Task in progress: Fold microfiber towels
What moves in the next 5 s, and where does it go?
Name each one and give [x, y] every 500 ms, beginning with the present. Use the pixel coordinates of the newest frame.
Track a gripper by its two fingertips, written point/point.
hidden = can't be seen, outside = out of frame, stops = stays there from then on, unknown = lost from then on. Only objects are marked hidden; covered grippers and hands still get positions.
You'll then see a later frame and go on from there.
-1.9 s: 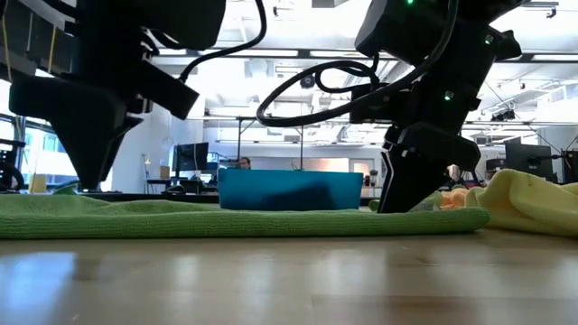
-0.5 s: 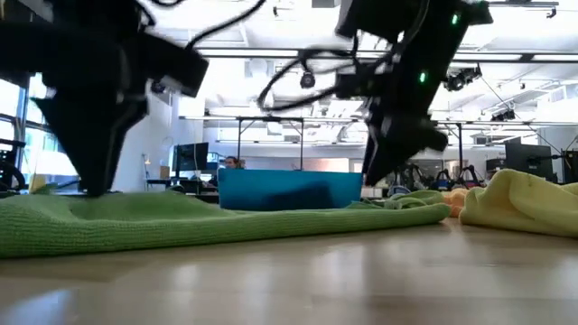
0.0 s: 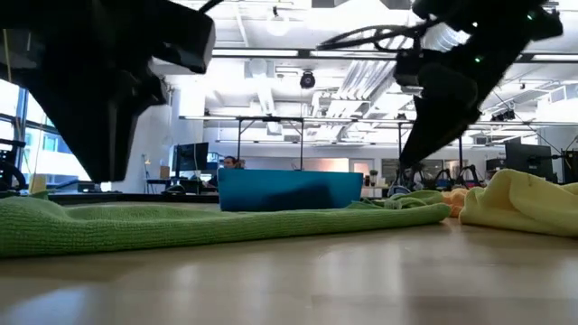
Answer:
green ribbed microfiber towel: [194, 227] [195, 227] [203, 226] [228, 224] [272, 221] [291, 214] [294, 206] [269, 199] [240, 203] [230, 213] [231, 218]
robot's left gripper: [112, 169]/[99, 170] [101, 219]/[89, 223] [104, 224]/[93, 227] [139, 219]/[133, 223] [201, 174]/[201, 176] [202, 152]/[199, 150] [118, 45]/[88, 25] [61, 14]/outside outside outside outside
robot's right gripper: [399, 163]/[403, 165] [410, 196]/[425, 203] [397, 223]/[411, 226] [404, 226]/[408, 226] [425, 217]/[425, 217] [415, 165]/[415, 165] [352, 153]/[352, 153] [259, 135]/[259, 135] [188, 170]/[191, 171] [123, 113]/[161, 134] [372, 109]/[368, 107]

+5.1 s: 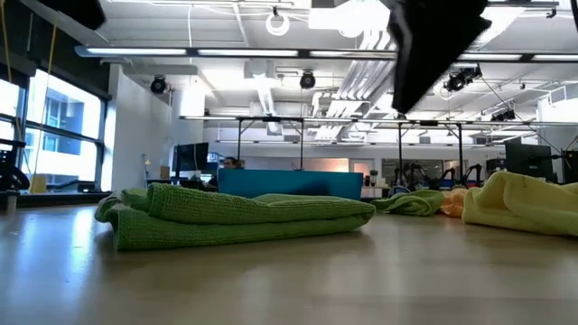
green ribbed microfiber towel: [231, 218] [231, 218] [231, 218] [231, 218] [231, 218] [231, 218] [231, 218] [235, 217] [258, 204] [301, 174] [376, 125]
robot's left gripper: [86, 0]/outside [158, 42]/[146, 31] [194, 76]/[190, 70] [175, 135]/[160, 133] [81, 79]/outside [88, 132]/[4, 130] [143, 159]/[81, 177] [156, 204]/[102, 233] [181, 212]/[171, 219] [271, 132]/[270, 132] [355, 72]/[355, 72]
robot's right gripper: [401, 113]/[396, 109] [435, 118]/[430, 127] [446, 103]/[437, 115] [442, 111]/[436, 122] [443, 114]/[437, 125] [443, 114]/[437, 125] [443, 115]/[437, 126] stops

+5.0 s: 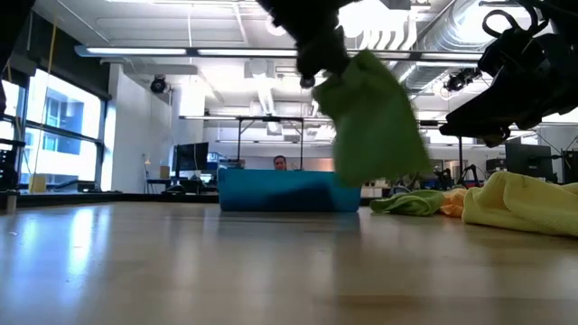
green ribbed microfiber towel: [376, 125] [379, 91] [379, 130] [350, 169] [326, 174] [295, 164] [274, 169] [267, 178] [266, 180] [266, 181] hidden
blue plastic bin: [290, 190] [290, 190] [290, 190] [290, 190] [273, 190] [269, 190] stops
robot's left gripper: [355, 72]/[355, 72] [360, 53]/[360, 53] [359, 105]/[359, 106] [332, 137]/[331, 137] [295, 148]/[295, 149] [275, 121]/[275, 121] [240, 154]/[240, 154] [237, 159]/[237, 159] [241, 151]/[240, 156] [233, 134]/[232, 142] [232, 127]/[234, 133]
robot's right gripper: [445, 119]/[439, 129] [445, 119]/[439, 130] [445, 121]/[439, 131] [446, 124]/[440, 133] [447, 125]/[440, 135] [448, 129]/[442, 138] stops

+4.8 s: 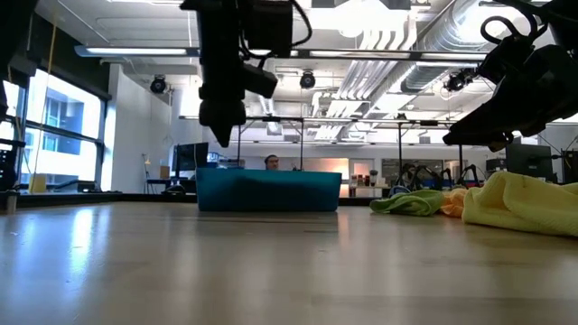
light green plush microfiber towel: [408, 203] [408, 203] [408, 203] [408, 203] [408, 203] [408, 203] [408, 203] [401, 195] [388, 173] [385, 152] [384, 152]
robot's left gripper: [222, 132]/[222, 139] [268, 115]/[271, 112] [353, 23]/[366, 3] outside outside outside outside outside [353, 56]/[366, 50] [335, 62]/[350, 60] [354, 31]/[368, 30]
robot's right gripper: [448, 131]/[442, 139] [448, 129]/[442, 138] [435, 106]/[431, 117] [424, 77]/[422, 90] [419, 121]/[422, 130] [424, 176]/[432, 179] [420, 196]/[428, 198] [415, 193]/[415, 194] [389, 125]/[389, 125] [377, 52]/[377, 52] [377, 53]/[377, 53]

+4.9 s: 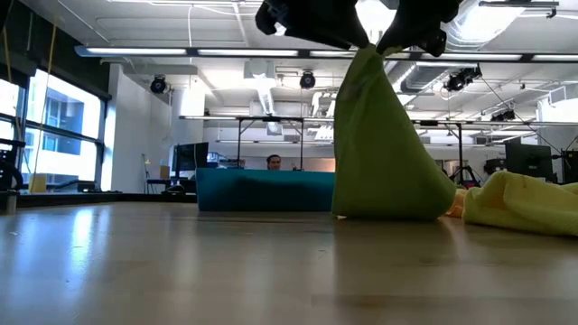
light green plush microfiber towel: [384, 153] [386, 152] [388, 140] [330, 124] [326, 118] [305, 119] [284, 121] [282, 135] [305, 170] [310, 183] [315, 194]
robot's left gripper: [350, 36]/[365, 34] [363, 44]/[373, 41] [369, 3]/[369, 3] outside outside outside [213, 13]/[213, 13] [199, 38]/[199, 38] [162, 53]/[162, 53] [199, 109]/[199, 109] [210, 135]/[210, 135]
robot's right gripper: [378, 53]/[378, 53] [377, 52]/[377, 52] [397, 62]/[397, 62] [403, 18]/[403, 18] [388, 7]/[388, 7] [375, 39]/[375, 39] [358, 53]/[358, 53] [382, 83]/[382, 83] [474, 118]/[473, 118] [459, 145]/[459, 145] [405, 153]/[405, 153]

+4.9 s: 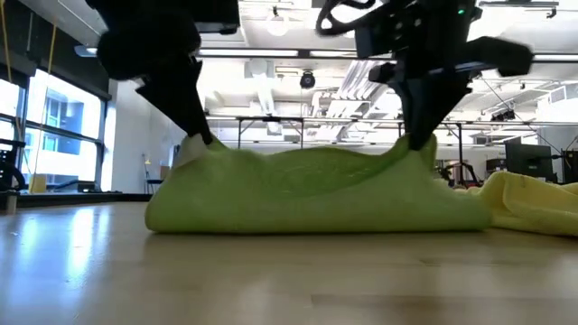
light green plush microfiber towel: [314, 193] [316, 196] [318, 199] [315, 202] [306, 206] [313, 212] [314, 211] [314, 210] [314, 210] [309, 212] [296, 218]
robot's left gripper: [206, 133]/[206, 133] [214, 145]/[214, 145] [222, 152]/[222, 152] [224, 155]/[224, 155] [218, 157]/[218, 158] [203, 192]/[204, 195] [177, 171]/[177, 181] [219, 181]/[212, 185] [215, 224]/[209, 229] [196, 234]/[196, 236] [216, 237]/[217, 236]
robot's right gripper: [412, 150]/[412, 150] [384, 161]/[384, 161] [392, 167]/[392, 167] [391, 173]/[387, 171] [395, 181]/[388, 178] [428, 223]/[417, 216] [435, 213]/[424, 205] [437, 144]/[429, 140] [469, 198]/[462, 192] [446, 192]/[448, 198] [421, 169]/[421, 175]

